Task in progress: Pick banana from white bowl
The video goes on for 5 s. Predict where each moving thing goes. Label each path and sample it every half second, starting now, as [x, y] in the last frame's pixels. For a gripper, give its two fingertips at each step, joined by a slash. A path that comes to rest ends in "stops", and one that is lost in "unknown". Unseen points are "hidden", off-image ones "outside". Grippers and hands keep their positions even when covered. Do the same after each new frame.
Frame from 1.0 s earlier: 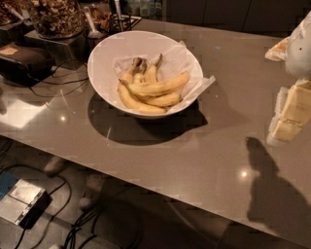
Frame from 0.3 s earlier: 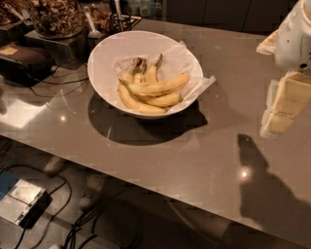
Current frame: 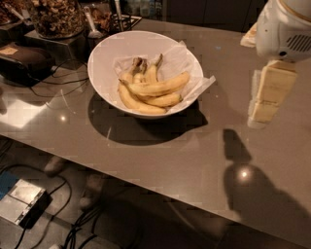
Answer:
robot gripper: [256, 125]/[242, 43] [247, 121]/[235, 40] [222, 112]/[212, 34] [201, 105]/[194, 32] [180, 98]/[176, 31] [171, 95]/[169, 36] [161, 92]/[161, 42] [160, 94]/[161, 53] [160, 96]/[161, 60] [159, 98]/[161, 64] [159, 100]/[160, 68]

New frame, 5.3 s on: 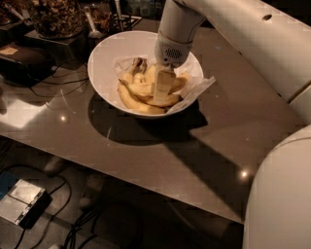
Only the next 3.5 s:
yellow banana: [157, 88] [158, 86] [158, 85] [161, 80] [169, 71] [172, 65] [183, 67] [193, 71]
robot gripper: [158, 101]/[160, 71] [158, 100]/[160, 75] [157, 99]/[159, 79] [159, 94]/[162, 78] [166, 86]/[168, 69] [169, 80]/[172, 63] [179, 83]/[182, 65] [188, 87]/[190, 69]

